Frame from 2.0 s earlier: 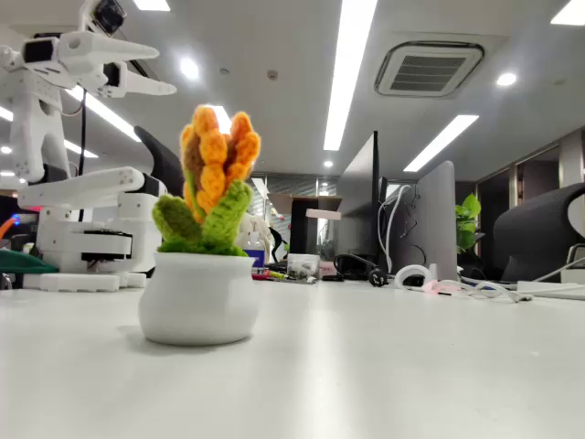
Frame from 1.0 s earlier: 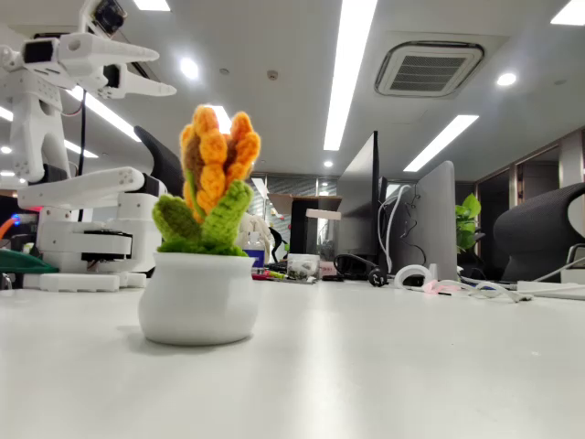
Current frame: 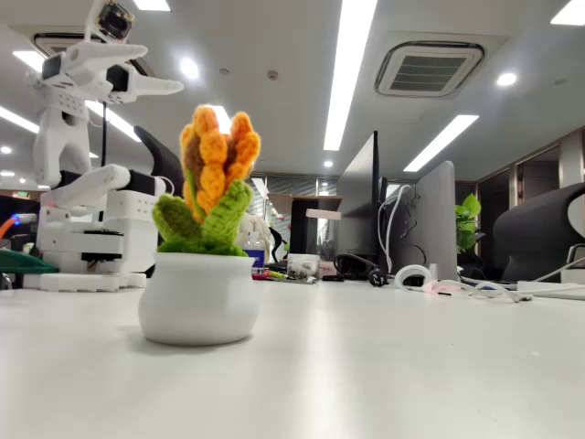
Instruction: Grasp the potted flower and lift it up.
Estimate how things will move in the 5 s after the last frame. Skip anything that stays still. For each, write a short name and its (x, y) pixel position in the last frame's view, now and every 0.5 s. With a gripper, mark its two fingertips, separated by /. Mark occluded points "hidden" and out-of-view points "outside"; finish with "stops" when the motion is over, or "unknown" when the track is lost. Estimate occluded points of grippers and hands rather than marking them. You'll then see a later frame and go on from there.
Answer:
gripper: (152, 54)/(157, 93) (144, 48)/(150, 88) (137, 48)/(144, 87) (135, 43)/(142, 82) (136, 45)/(142, 85) (136, 45)/(142, 88) (129, 29)/(141, 82) (152, 20)/(164, 82) (173, 61)/(184, 119) (178, 106)/(182, 153) (172, 114)/(177, 168)

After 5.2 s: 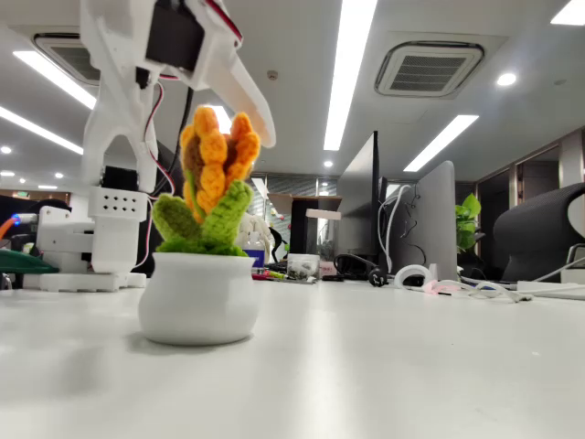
crocheted orange flower in white pot: (201, 234) (201, 234) (201, 234) (201, 234) (205, 235) (206, 233) (217, 203) (230, 166) (243, 130) (241, 106) (218, 85)
gripper: (165, 135)/(172, 186) (193, 189)/(192, 225) (200, 190)/(198, 225) (200, 190)/(198, 225) (211, 192)/(205, 226) (218, 193)/(217, 197) (215, 195)/(215, 199) (219, 158)/(218, 162) (253, 98)/(251, 101) (241, 81)/(239, 85) (206, 66)/(205, 69)

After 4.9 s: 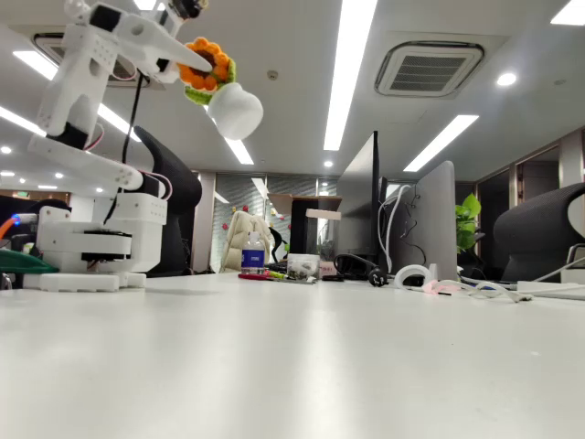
crocheted orange flower in white pot: (221, 89) (205, 70) (188, 64) (177, 73) (180, 76) (188, 70) stops
gripper: (214, 70)/(213, 73) (193, 54)/(193, 57) (169, 40)/(169, 44) (160, 61)/(160, 64) (170, 62)/(170, 66) (172, 53)/(172, 57) stops

